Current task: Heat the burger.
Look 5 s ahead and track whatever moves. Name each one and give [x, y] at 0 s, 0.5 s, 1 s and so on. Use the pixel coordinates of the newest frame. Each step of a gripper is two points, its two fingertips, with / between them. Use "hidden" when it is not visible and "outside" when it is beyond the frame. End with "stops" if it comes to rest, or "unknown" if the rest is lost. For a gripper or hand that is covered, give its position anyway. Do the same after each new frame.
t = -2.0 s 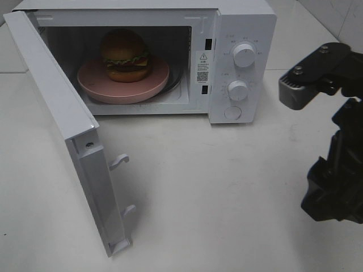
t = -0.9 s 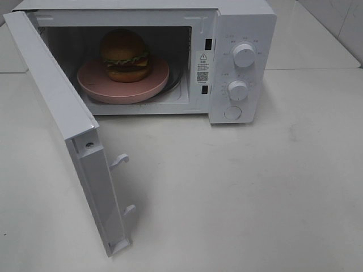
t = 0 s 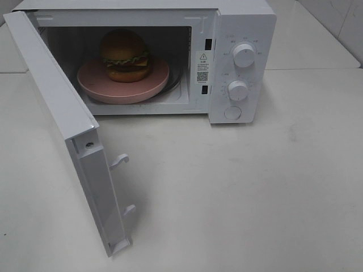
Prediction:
white microwave door: [64, 124] [64, 124] [64, 124] [64, 124] [64, 124] [64, 124] [64, 124] [64, 124] [64, 124] [86, 114] [111, 96]
left gripper: outside outside outside outside outside outside outside outside [31, 100]/[33, 107] [59, 98]/[62, 105] [94, 77]/[97, 83]

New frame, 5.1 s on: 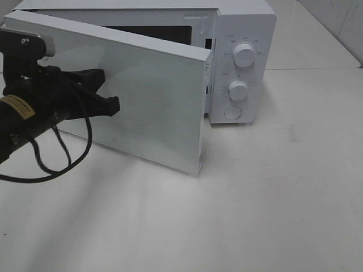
white microwave door: [116, 92] [117, 84] [119, 77] [120, 69] stops
left gripper: [101, 71]/[104, 78] [116, 68]/[120, 73] [130, 65]/[136, 69] [145, 62]/[151, 65] [140, 99]/[147, 103] [135, 135]/[142, 141] outside outside outside outside outside

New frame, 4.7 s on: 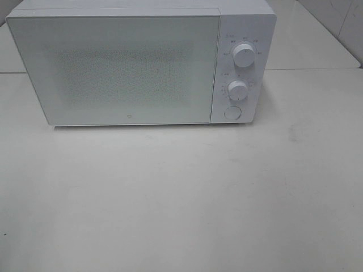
right gripper: outside outside outside outside outside outside outside outside [317, 68]/[344, 49] [320, 80]/[349, 74] [296, 93]/[334, 94]

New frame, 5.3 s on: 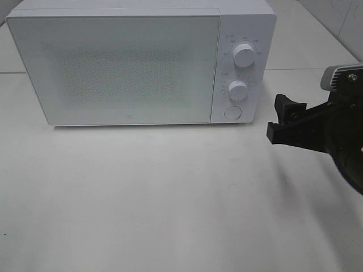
right gripper: [278, 100]/[322, 105] [259, 122]/[306, 129] [240, 117]/[288, 120] [228, 99]/[272, 100] [224, 87]/[264, 89] [219, 88]/[260, 90] [217, 90]/[258, 91] [218, 91]/[255, 91] [227, 91]/[248, 91] [228, 89]/[247, 92] [229, 85]/[247, 96]

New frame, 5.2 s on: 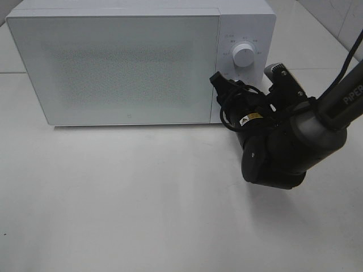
right gripper: [230, 84]/[246, 97] [235, 80]/[241, 100] [238, 80]/[237, 101] [239, 80]/[235, 101] [238, 80]/[233, 104] [236, 77]/[232, 110] [226, 78]/[221, 110] [206, 113]/[206, 116] [217, 162]/[223, 140] [272, 185]/[270, 154] [305, 203]/[303, 166]

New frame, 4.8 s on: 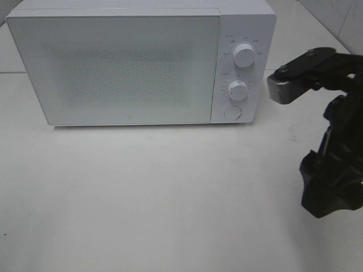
right gripper: [305, 203]/[303, 166] outside outside outside outside outside outside outside [339, 45]/[344, 34] [313, 66]/[319, 57] [281, 95]/[288, 87]

